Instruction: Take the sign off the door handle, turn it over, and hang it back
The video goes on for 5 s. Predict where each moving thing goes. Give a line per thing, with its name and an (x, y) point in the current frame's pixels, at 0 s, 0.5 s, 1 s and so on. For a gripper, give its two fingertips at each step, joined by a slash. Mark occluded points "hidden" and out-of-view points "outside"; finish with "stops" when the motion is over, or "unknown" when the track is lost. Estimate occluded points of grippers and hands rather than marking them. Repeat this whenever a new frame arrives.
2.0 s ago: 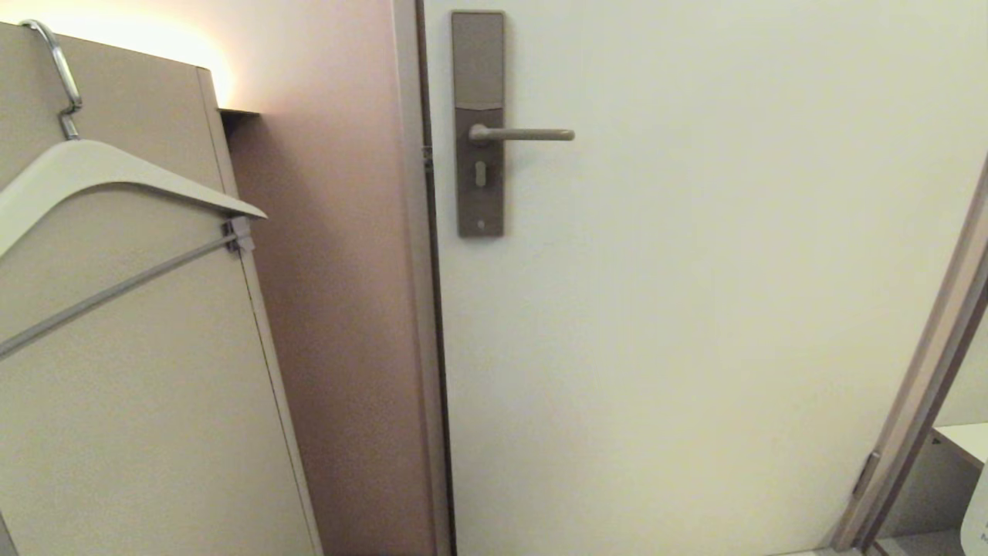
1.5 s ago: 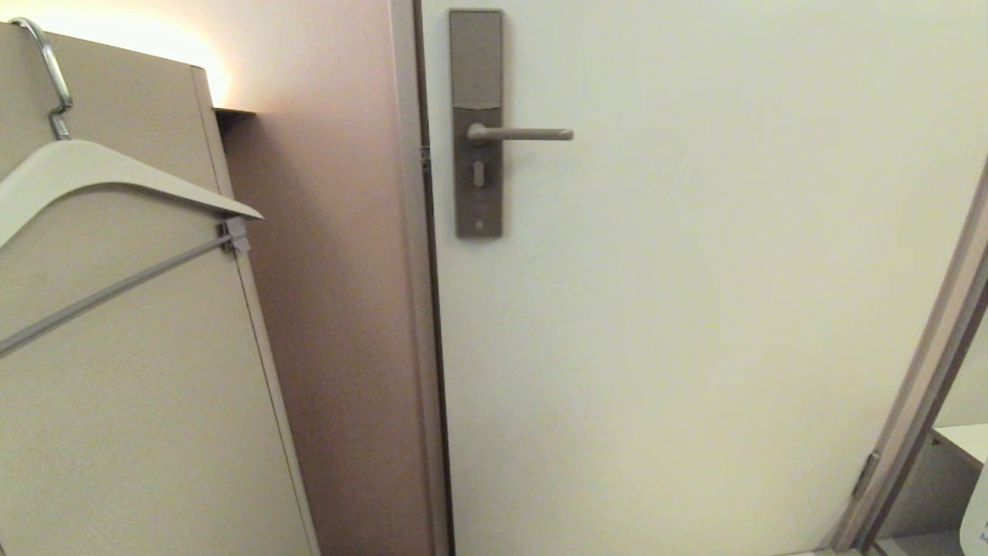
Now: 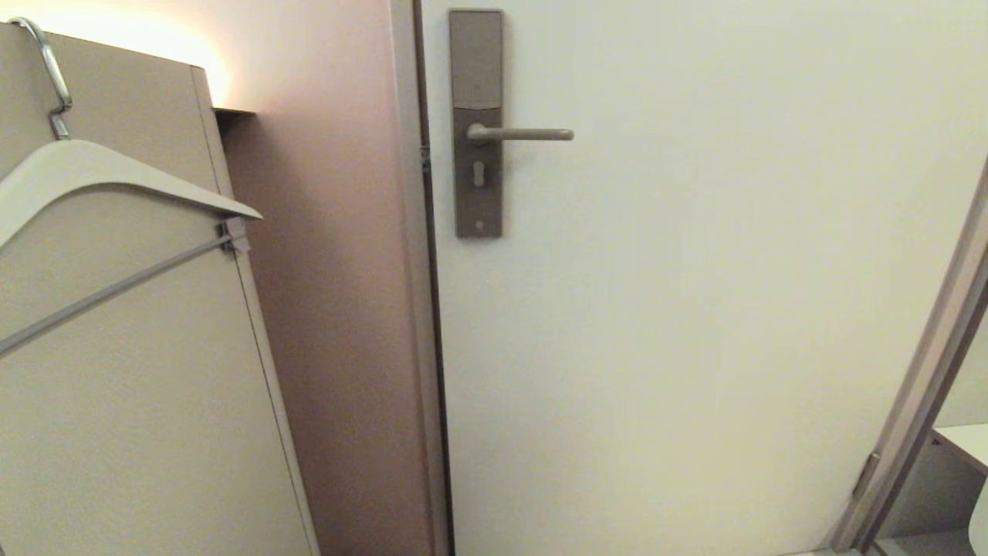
blue and white door hanger sign: (982, 517) hidden hidden (964, 194) (850, 135) (763, 121) (682, 113) (650, 123) (627, 136) (608, 148) (590, 161)
robot's right gripper: outside outside outside (986, 286)/(986, 286) (845, 205)/(846, 205) (757, 186)/(758, 186) (690, 172)/(691, 172) (658, 178)/(660, 178) (640, 189)/(641, 189) (623, 202)/(624, 202) (607, 211)/(608, 211)

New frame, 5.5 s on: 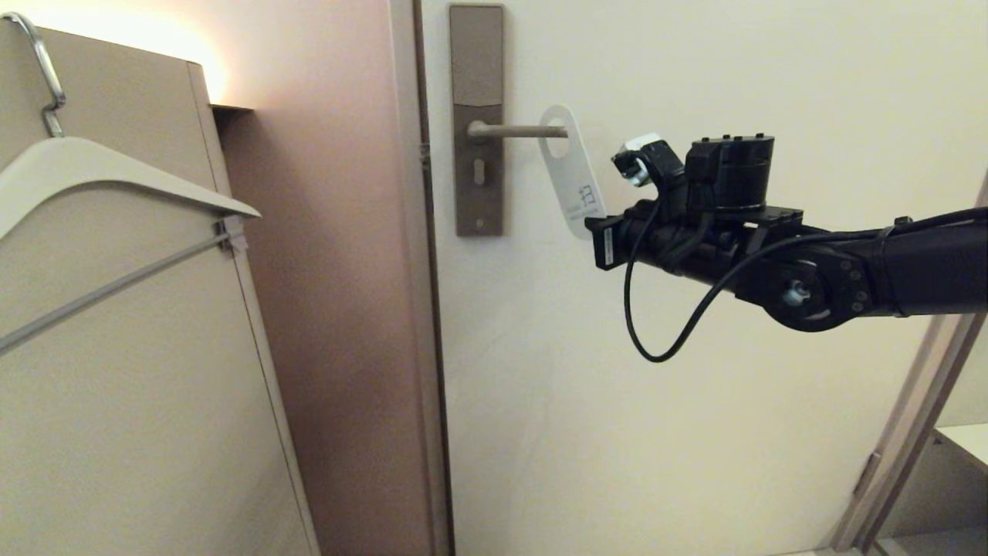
blue and white door hanger sign: (573, 173) (554, 165) (533, 168) (523, 177) (530, 180) (531, 181) (531, 182) (531, 182) (531, 182) (531, 182) (513, 179)
robot's right gripper: (589, 217)/(591, 217) (570, 209)/(572, 208) (551, 215)/(552, 214) (533, 224)/(535, 224) (519, 231)/(543, 222) (509, 230)/(557, 210) (514, 215)/(565, 196) (553, 187)/(554, 186) (554, 179)/(556, 179) (546, 172)/(547, 172) (502, 166)/(503, 165)

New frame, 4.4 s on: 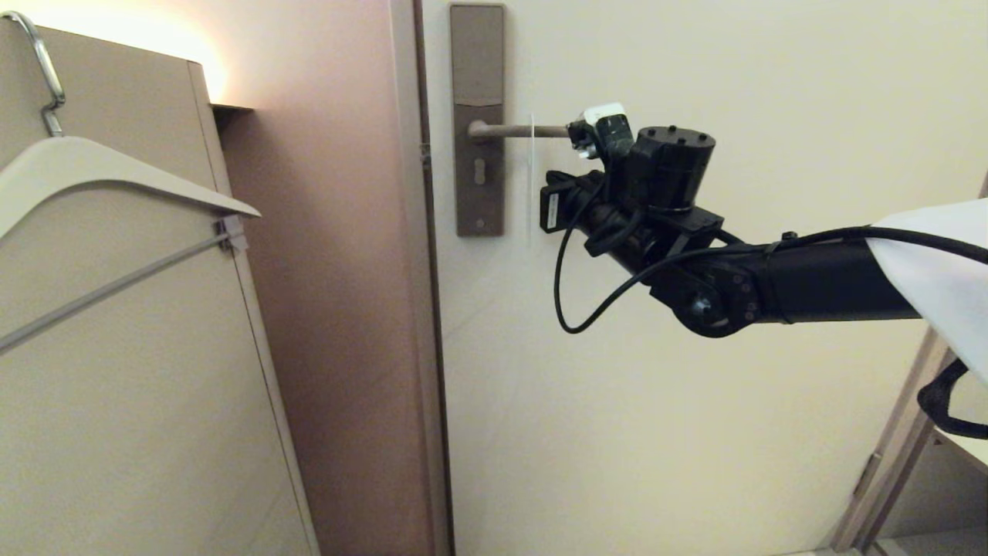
blue and white door hanger sign: (531, 182) (518, 180) (504, 178) (511, 179) (514, 179) (513, 179) (511, 179) (494, 179) (481, 179) stops
robot's right gripper: (551, 171)/(553, 171) (512, 169)/(514, 168) (473, 187)/(474, 186) (494, 152)/(495, 152) (566, 103)/(567, 102) (561, 157)/(563, 157) (534, 148)/(536, 148) (493, 156)/(495, 155) (476, 175)/(478, 174) (475, 198)/(476, 197) (487, 193)/(489, 193)

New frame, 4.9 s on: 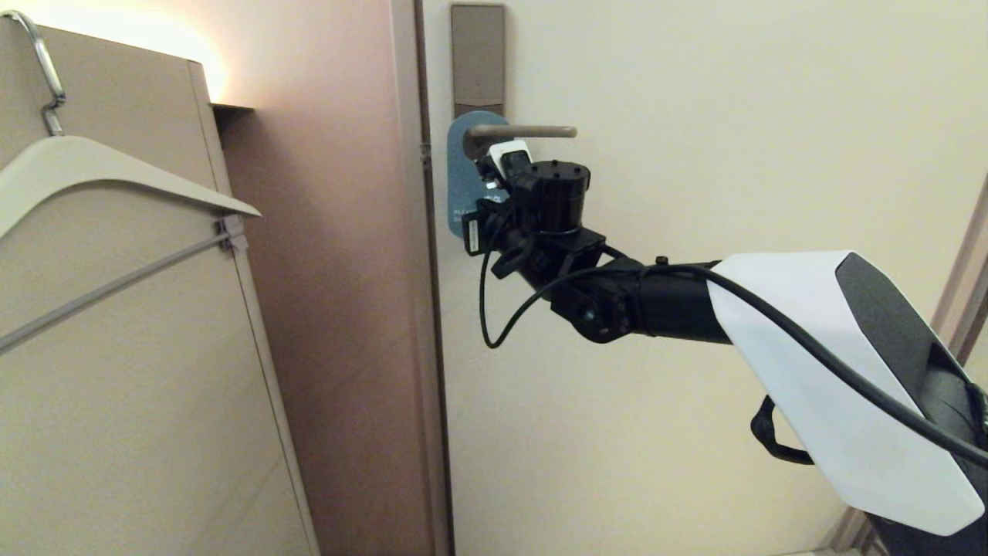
robot's right gripper: (484, 197)/(485, 197) (495, 162)/(496, 162) (475, 162)/(477, 162) (468, 183)/(469, 183) (485, 186)/(487, 185) (486, 189)/(487, 189) (509, 190)/(510, 189) (591, 225)/(592, 225) (833, 184)/(835, 184) outside outside

